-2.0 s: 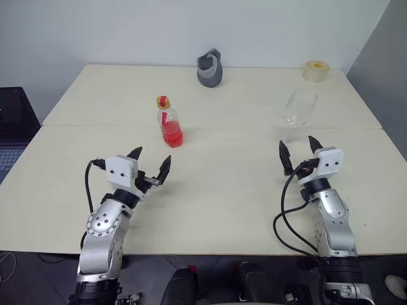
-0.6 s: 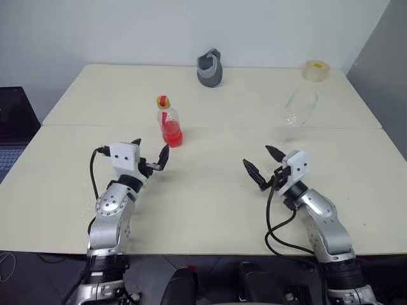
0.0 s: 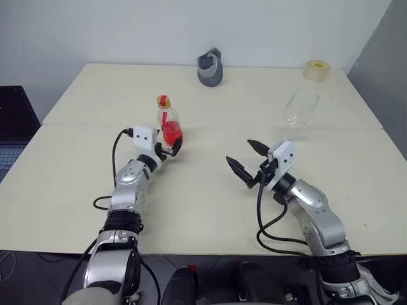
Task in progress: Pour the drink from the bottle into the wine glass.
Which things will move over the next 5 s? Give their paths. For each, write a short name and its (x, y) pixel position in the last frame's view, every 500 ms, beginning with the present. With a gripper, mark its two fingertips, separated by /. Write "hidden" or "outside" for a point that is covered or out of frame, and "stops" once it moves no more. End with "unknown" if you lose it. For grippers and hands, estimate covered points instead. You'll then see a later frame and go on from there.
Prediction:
plastic bottle of red drink: (170, 124) (170, 124) (174, 123) (193, 133) (215, 164) (224, 176) (225, 176) (226, 186) (231, 175) (236, 167) (237, 166)
yellow bottle cap with red tape: (163, 102) (163, 102) (170, 101) (192, 111) (220, 144) (231, 158) (232, 157) (235, 169) (239, 157) (245, 148) (245, 147)
left gripper: (158, 130)/(181, 136) (162, 124)/(187, 128) (166, 119)/(189, 124) (185, 125)/(204, 133) (213, 156)/(226, 170) (225, 169)/(235, 184) (226, 168)/(238, 182) (229, 177)/(236, 193) (232, 167)/(241, 182) (237, 160)/(247, 174) (237, 158)/(248, 172)
right gripper: (226, 156)/(247, 140) (223, 154)/(244, 137) (212, 168)/(231, 145) (214, 166)/(233, 140) (220, 171)/(235, 141) (219, 171)/(233, 141) (222, 159)/(228, 147) (229, 175)/(226, 160) (229, 162)/(242, 144) (229, 149)/(254, 130) (233, 146)/(244, 138)

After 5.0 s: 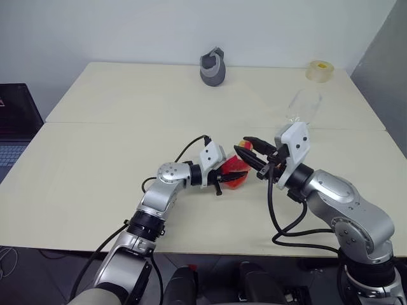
plastic bottle of red drink: (237, 166) (233, 173) (241, 166) (237, 160) stops
yellow bottle cap with red tape: (245, 147) (242, 156) (248, 146) (245, 140) stops
left gripper: (237, 158)/(248, 172) (235, 166)/(244, 181) (241, 158)/(253, 171) (238, 152)/(249, 165) stops
right gripper: (233, 146)/(244, 138) (233, 161)/(234, 147) (238, 147)/(251, 120) (229, 139)/(254, 118) (248, 147)/(270, 128) (229, 152)/(250, 128) (247, 147)/(269, 127) (256, 149)/(276, 131) (247, 146)/(262, 132) (238, 143)/(248, 133) (235, 143)/(243, 133)

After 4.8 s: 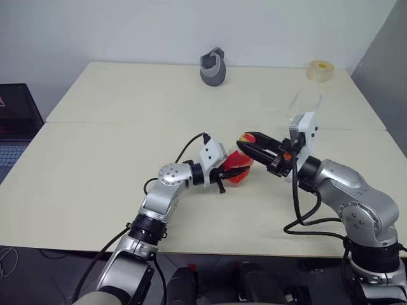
plastic bottle of red drink: (238, 161) (238, 161) (238, 165) (242, 168) (209, 150) (164, 134) (139, 130) (137, 132) (135, 132) stops
yellow bottle cap with red tape: (247, 140) (243, 142) (300, 180) (296, 192) (293, 192) hidden hidden hidden hidden (291, 193) (291, 193)
left gripper: (239, 153)/(250, 166) (239, 153)/(251, 166) (240, 156)/(251, 170) (245, 160)/(255, 175) (204, 143)/(220, 154) (155, 128)/(174, 134) (131, 126)/(155, 131) (124, 142)/(151, 146) (143, 150)/(167, 160) (189, 139)/(206, 160) (200, 144)/(214, 169)
right gripper: (236, 141)/(245, 132) (233, 145)/(240, 133) (291, 179)/(300, 173) (288, 189)/(305, 182) (279, 180)/(297, 166) (233, 174)/(248, 152) (199, 169)/(213, 143) (208, 166)/(224, 142) (236, 162)/(257, 147) (267, 142)/(293, 140) (273, 132)/(291, 129)

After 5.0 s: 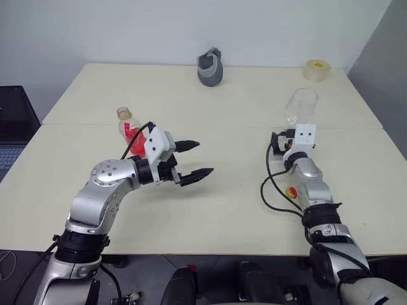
clear wine glass: (297, 117) (279, 116) (241, 120) (211, 129) (205, 134) stops
left gripper: (200, 144)/(214, 169) (191, 149)/(205, 174) (177, 152)/(192, 176) (169, 153)/(186, 176) (170, 147)/(187, 171) (168, 142)/(187, 164) (149, 153)/(173, 166) (128, 154)/(155, 160) (124, 144)/(149, 148) (127, 136)/(150, 140) (130, 129)/(150, 133)
right gripper: (273, 132)/(291, 129) (263, 130)/(275, 128) (231, 134)/(239, 132) (204, 144)/(211, 141) (195, 152)/(211, 144) (205, 166)/(221, 152) (218, 178)/(233, 154) (225, 185)/(237, 155) (223, 187)/(235, 156) (219, 187)/(232, 155) (216, 187)/(229, 154)

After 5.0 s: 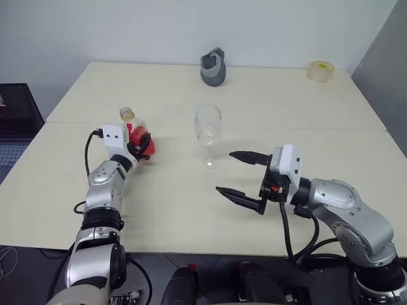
plastic bottle of red drink: (137, 133) (159, 113) (176, 97) (177, 93) (180, 93) (180, 91) (180, 90) (179, 88) (179, 87) stops
left gripper: (130, 129)/(150, 133) (151, 109)/(167, 118) (167, 90)/(179, 105) (179, 82)/(180, 104) (182, 81)/(181, 102) (182, 78)/(179, 100) (182, 77)/(178, 99) (182, 76)/(177, 98) (182, 75)/(176, 97) (182, 74)/(176, 97) (182, 70)/(176, 93)
right gripper: (216, 187)/(229, 154) (211, 161)/(230, 133) (205, 138)/(229, 115) (200, 137)/(225, 115) (217, 148)/(241, 127) (219, 148)/(243, 126) (217, 152)/(241, 128) (215, 156)/(238, 131) (216, 157)/(239, 133) (216, 158)/(239, 133) (218, 161)/(240, 138)

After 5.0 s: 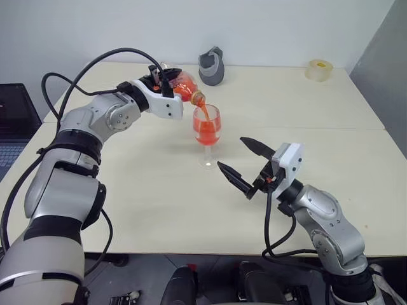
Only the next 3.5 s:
plastic bottle of red drink: (179, 85) (179, 84) (181, 83) (181, 83) (160, 85) (135, 133) (133, 134) (132, 134)
left gripper: (182, 70)/(176, 93) (182, 69)/(176, 91) (184, 67)/(179, 90) (184, 68)/(180, 91) (151, 80)/(167, 94) (127, 130)/(144, 133) (126, 133)/(151, 137) (120, 140)/(147, 145)
right gripper: (218, 161)/(240, 138) (214, 163)/(237, 139) (214, 163)/(236, 138) (213, 162)/(235, 136) (209, 164)/(228, 134) (200, 175)/(214, 144) (197, 180)/(210, 147) (203, 178)/(216, 147)

